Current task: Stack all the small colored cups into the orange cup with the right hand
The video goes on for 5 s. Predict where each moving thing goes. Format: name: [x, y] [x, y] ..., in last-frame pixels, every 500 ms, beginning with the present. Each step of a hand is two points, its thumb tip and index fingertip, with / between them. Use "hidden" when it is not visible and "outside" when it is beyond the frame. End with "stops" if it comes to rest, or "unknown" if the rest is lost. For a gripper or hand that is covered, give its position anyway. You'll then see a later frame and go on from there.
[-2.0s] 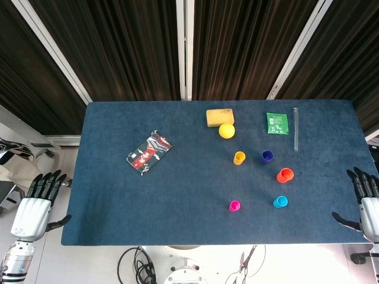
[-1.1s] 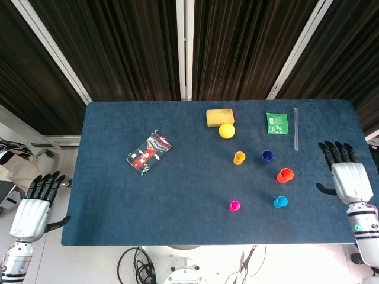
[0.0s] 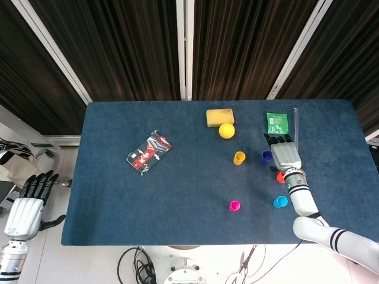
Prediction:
dark blue cup: [266, 157] [266, 157] [266, 157] [266, 156] [271, 155] [289, 165] [291, 171] [287, 174] hidden [285, 175] [285, 175]
right robot hand: [270, 167]/[264, 134] [266, 166]/[260, 141] [265, 164]/[260, 146] [265, 162]/[262, 149] [270, 161]/[267, 149] [289, 171]/[286, 159] [289, 177]/[286, 163] [286, 177]/[281, 151] [268, 172]/[261, 143] [250, 169]/[243, 144] [242, 167]/[236, 148]

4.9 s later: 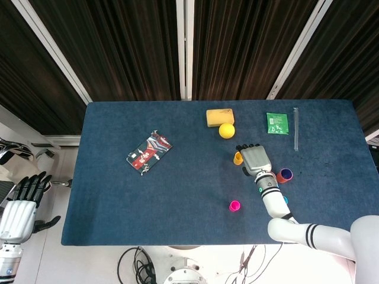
yellow cup: [239, 158] [239, 158] [239, 158] [244, 154] [281, 166] [288, 169] [288, 173] stops
right robot hand: [243, 167]/[236, 148] [239, 165]/[235, 151] [238, 164]/[234, 153] [243, 159]/[240, 149] [280, 171]/[277, 160] [288, 175]/[285, 164] [287, 178]/[284, 166] [285, 180]/[278, 147] [289, 206]/[279, 178] [287, 211]/[277, 187] [284, 211]/[276, 189]

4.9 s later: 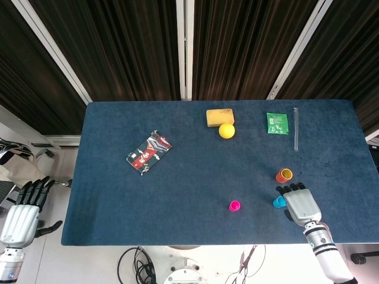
light blue cup: [280, 202] [280, 202] [281, 202] [282, 199] [287, 180] [291, 172] [290, 171] [287, 173] stops
left robot hand: [62, 221]/[54, 180] [61, 222]/[53, 180] [60, 222]/[52, 180] [60, 222]/[52, 180] [61, 221]/[53, 180] [61, 221]/[53, 180] [61, 221]/[53, 180] [61, 222]/[54, 180] [59, 222]/[51, 181] [57, 222]/[48, 181] [56, 222]/[46, 181]
right robot hand: [285, 211]/[277, 188] [281, 210]/[274, 193] [280, 209]/[275, 195] [281, 204]/[277, 193] [287, 187]/[284, 175] [290, 178]/[289, 166] [290, 178]/[287, 165] [281, 184]/[278, 152] [259, 202]/[247, 171] [240, 214]/[225, 191] [235, 213]/[225, 196]

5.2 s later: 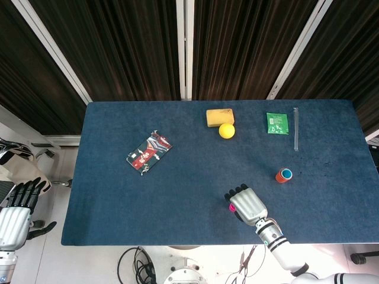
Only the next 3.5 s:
pink cup: [235, 206] [235, 207] [235, 206] [246, 188] [282, 172] [290, 173] [289, 174] [287, 174]
right robot hand: [235, 212]/[226, 199] [235, 212]/[228, 202] [235, 211]/[229, 202] [246, 193]/[242, 182] [281, 177]/[280, 166] [288, 179]/[287, 167] [287, 180]/[286, 168] [295, 181]/[295, 152]

